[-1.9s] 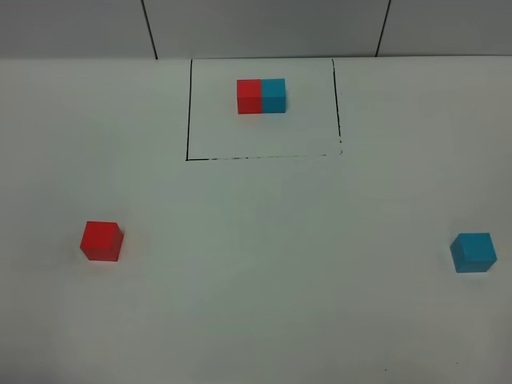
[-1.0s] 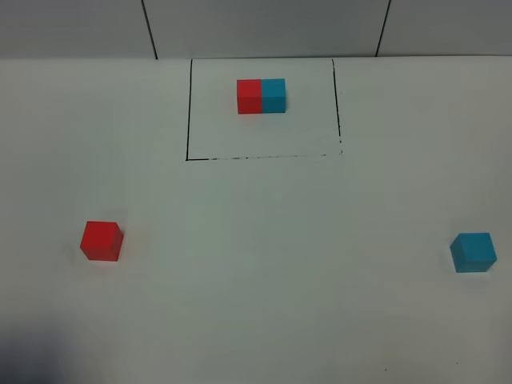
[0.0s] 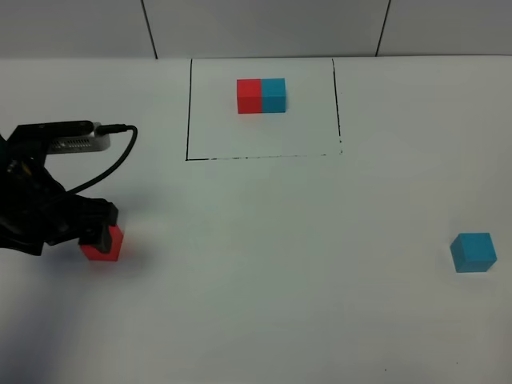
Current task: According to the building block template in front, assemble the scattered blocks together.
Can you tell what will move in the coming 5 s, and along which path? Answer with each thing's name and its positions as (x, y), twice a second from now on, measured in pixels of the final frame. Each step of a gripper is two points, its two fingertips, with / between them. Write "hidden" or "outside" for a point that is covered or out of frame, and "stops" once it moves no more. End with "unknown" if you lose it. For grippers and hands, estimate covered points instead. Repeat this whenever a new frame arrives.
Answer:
red cube: (102, 241) (102, 241) (102, 241) (101, 241) (121, 231) (171, 208) (221, 185) (235, 191) (248, 198) (261, 204) (261, 204)
left gripper: (105, 250)/(36, 253) (117, 246)/(51, 247) (125, 245)/(62, 246) (122, 248)/(70, 248) (131, 240)/(101, 235) (172, 222)/(159, 206) (214, 205)/(217, 178) (226, 211)/(230, 184) (239, 218)/(243, 190) (249, 223)/(253, 195) (236, 189)/(246, 171)

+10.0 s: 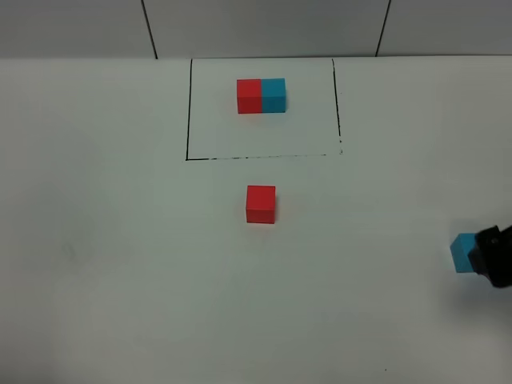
blue cube: (473, 253) (473, 253) (473, 253) (454, 245) (433, 238) (351, 199) (315, 197) (304, 203) (295, 205) (290, 205) (289, 205)
right gripper: (476, 270)/(510, 276) (443, 250)/(503, 240) (446, 259)/(508, 252) (439, 263)/(479, 244) (431, 266)/(447, 234) (369, 232)/(362, 197) (326, 219)/(322, 190) (314, 228)/(311, 196) (305, 231)/(302, 199) (301, 232)/(298, 199) (301, 232)/(297, 199)

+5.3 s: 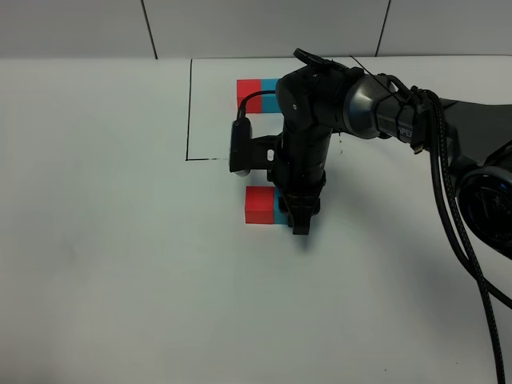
right gripper: (301, 232)/(297, 199) (296, 229)/(295, 190) (393, 153)/(409, 138) (472, 142)/(488, 138) outside outside outside outside outside outside outside

